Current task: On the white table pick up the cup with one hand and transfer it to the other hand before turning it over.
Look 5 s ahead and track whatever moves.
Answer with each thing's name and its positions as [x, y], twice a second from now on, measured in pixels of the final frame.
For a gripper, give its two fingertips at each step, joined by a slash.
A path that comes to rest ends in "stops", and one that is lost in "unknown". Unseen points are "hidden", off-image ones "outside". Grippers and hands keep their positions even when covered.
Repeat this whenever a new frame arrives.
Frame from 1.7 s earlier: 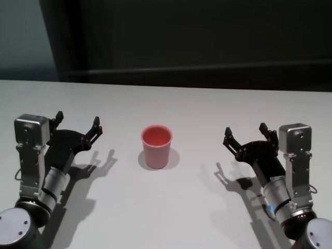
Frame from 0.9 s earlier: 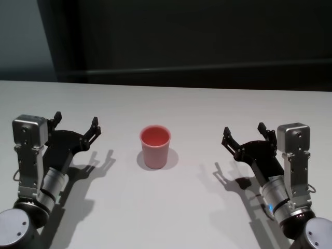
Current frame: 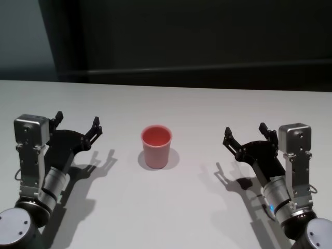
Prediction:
robot's left gripper: [61, 114]/[94, 119] [61, 114]/[94, 119] [61, 114]/[94, 119] [61, 114]/[94, 119] [61, 114]/[94, 119] [65, 112]/[98, 119] [78, 103]/[109, 117] [95, 90]/[120, 116] [120, 95]/[132, 129] [139, 111]/[138, 147] [152, 123]/[144, 157]

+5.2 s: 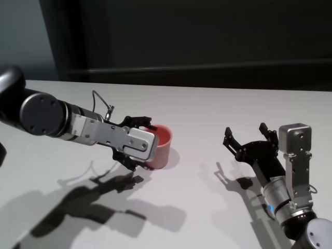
pink plastic cup: [156, 147] [156, 147] [156, 147] [156, 147] [156, 147] [159, 142] [161, 136] [166, 126] [176, 106] [187, 89] [197, 76]
robot's left gripper: [155, 128]/[145, 161] [159, 134]/[146, 165] [161, 137]/[147, 166] [162, 142]/[150, 166] [160, 149]/[152, 164] [156, 152]/[153, 158] [158, 149]/[157, 152] [167, 139]/[167, 142] [182, 117]/[182, 120] [194, 98]/[195, 100] [205, 83]/[206, 85]

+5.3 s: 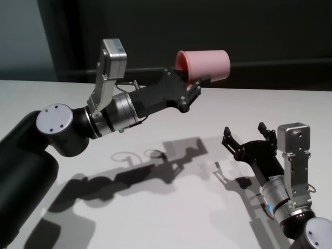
pink plastic cup: [203, 67] [215, 64] [224, 63] stops
robot's left gripper: [211, 76]/[212, 79] [223, 72]/[224, 74] [230, 70]/[232, 72] stops
robot's right gripper: [228, 128]/[260, 124] [228, 128]/[260, 124] [228, 128]/[260, 124] [228, 128]/[260, 124] [228, 128]/[260, 124] [228, 127]/[260, 124] [235, 118]/[267, 118] [249, 103]/[277, 108] [263, 89]/[279, 100] [270, 76]/[273, 91] [266, 65]/[262, 80]

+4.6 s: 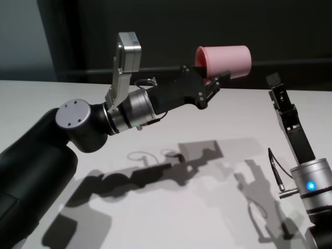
robot's right gripper: [269, 73]/[271, 88] [265, 64]/[260, 79] [257, 64]/[253, 80] [252, 57]/[248, 73] [249, 50]/[243, 66] [243, 48]/[237, 64] [241, 47]/[235, 64] [243, 48]/[236, 64] [245, 47]/[236, 63] stops

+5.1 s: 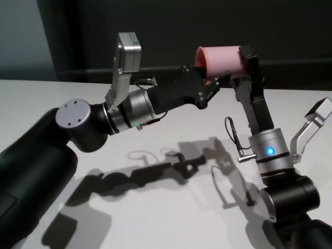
robot's left gripper: [231, 71]/[232, 73] [231, 71]/[232, 73] [231, 71]/[232, 73] [231, 71]/[232, 73] [231, 71]/[232, 73] [231, 71]/[232, 73] [231, 68]/[236, 75] [230, 63]/[240, 79] [223, 62]/[238, 87] [206, 66]/[223, 94] [182, 73]/[201, 99]

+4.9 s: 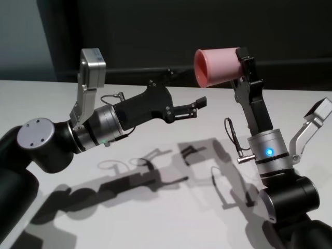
pink plastic cup: [222, 67] [222, 67] [222, 67] [222, 66] [221, 66] [221, 67] [219, 69] [218, 71] [201, 89] [183, 115] [178, 135]
robot's left gripper: [188, 72]/[206, 98] [154, 75]/[177, 97] [113, 81]/[142, 96] [90, 96]/[121, 106] [78, 110]/[110, 115] [72, 116]/[104, 119] stops
robot's right gripper: [241, 49]/[233, 61] [241, 49]/[233, 61] [241, 49]/[233, 61] [241, 49]/[233, 61] [241, 49]/[233, 61] [241, 49]/[233, 61] [241, 49]/[233, 61] [231, 52]/[231, 62] [201, 71]/[214, 71] [174, 104]/[190, 94] [165, 127]/[181, 112]

